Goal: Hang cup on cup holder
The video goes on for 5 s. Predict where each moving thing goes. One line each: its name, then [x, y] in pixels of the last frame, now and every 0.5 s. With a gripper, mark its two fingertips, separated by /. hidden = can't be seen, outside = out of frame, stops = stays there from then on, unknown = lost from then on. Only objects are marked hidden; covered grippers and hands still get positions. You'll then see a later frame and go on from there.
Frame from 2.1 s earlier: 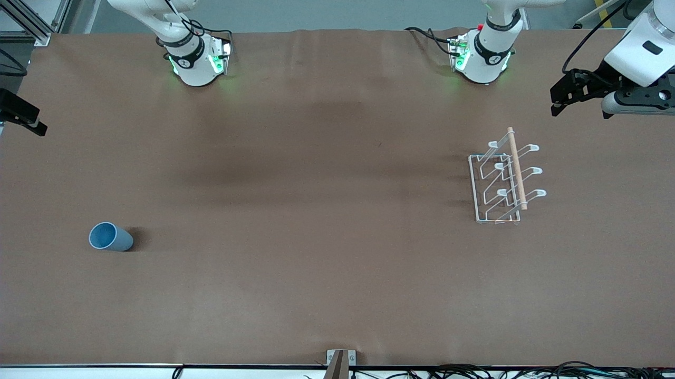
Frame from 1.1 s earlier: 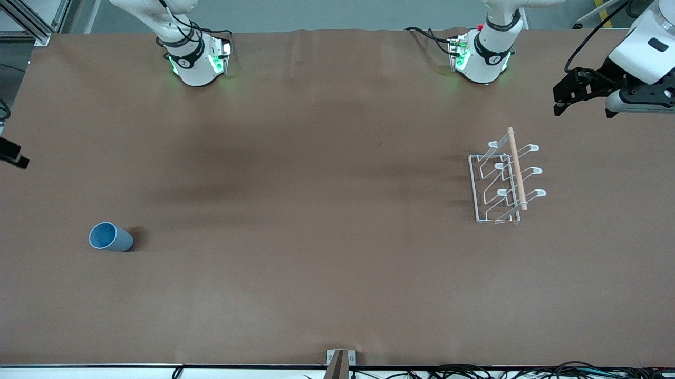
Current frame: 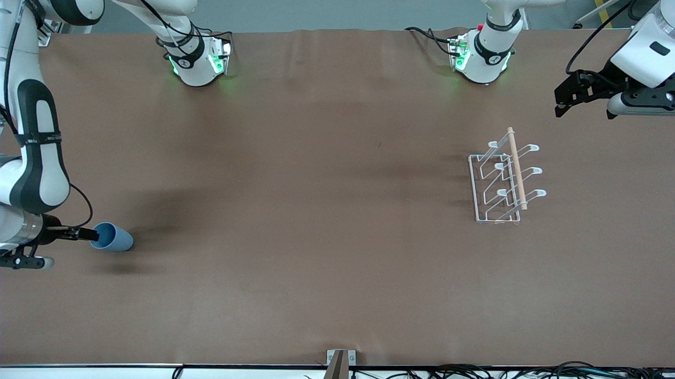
blue cup: [111, 237] [110, 237] [109, 238] [109, 238] [156, 208] [204, 178] [235, 151] [247, 132] [257, 121] stops
robot's left gripper: [558, 114]/[606, 116] [558, 114]/[606, 116] [558, 114]/[606, 116] [558, 114]/[606, 116] [558, 114]/[606, 116] [534, 109]/[580, 115] [459, 95]/[503, 112] [369, 83]/[408, 110] [311, 80]/[345, 112] [294, 79]/[324, 110] [275, 84]/[303, 116]
robot's right gripper: [61, 235]/[91, 237] [76, 236]/[99, 238] [98, 239]/[100, 239] [89, 237]/[90, 237] [130, 211]/[132, 211] [191, 180]/[191, 179] [225, 156]/[225, 156] [237, 132]/[237, 131] [251, 125]/[252, 124] stops

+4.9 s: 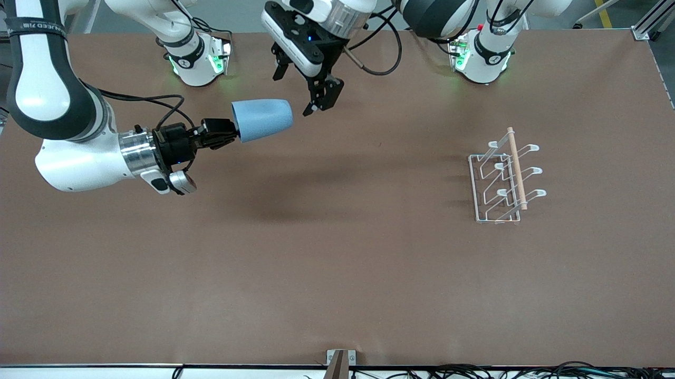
blue cup: [262, 119] [262, 120] [263, 123] [264, 127] [265, 131] [267, 133] [287, 142] [361, 160] [444, 171] [506, 169] [519, 177]
robot's left gripper: [277, 80]/[305, 113] [262, 97]/[289, 130] [255, 106]/[280, 139] [255, 113]/[277, 145] [257, 119]/[276, 146] [258, 121]/[277, 148] [279, 129]/[298, 154] [354, 147]/[374, 167] [440, 162]/[460, 183] [504, 157]/[521, 180] [518, 170]/[530, 195]
robot's right gripper: [255, 124]/[255, 123] [255, 125]/[255, 124] [255, 128]/[255, 127] [255, 128]/[255, 127] [254, 129]/[255, 124] [251, 131]/[252, 125] [212, 154]/[218, 142] [140, 187]/[163, 180] [51, 202]/[93, 195] [0, 164]/[51, 159] outside/[29, 119]

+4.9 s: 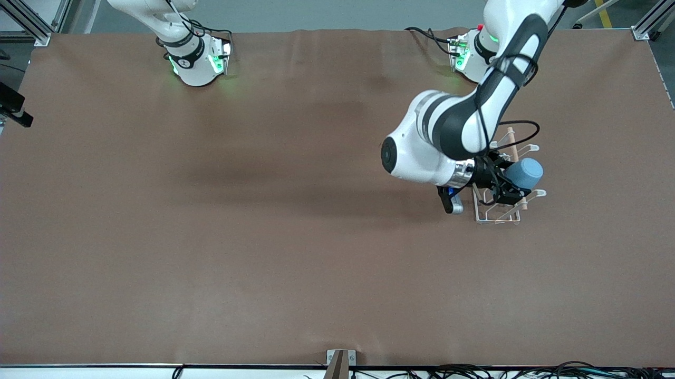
blue cup: [519, 176] [521, 187] [515, 192] [509, 193] [503, 194] [495, 199] stops
robot's left gripper: [515, 168]/[529, 192] [523, 176]/[531, 203] [516, 179]/[523, 206] [509, 179]/[515, 205] [504, 178]/[512, 207] [502, 178]/[511, 207] [498, 174]/[520, 198] [460, 168]/[497, 175] [481, 156]/[527, 155] [516, 138]/[567, 133] [527, 131]/[578, 126]
robot's right gripper: outside/[27, 122] outside/[30, 120] outside/[39, 120] outside/[36, 126] outside/[37, 127] stops

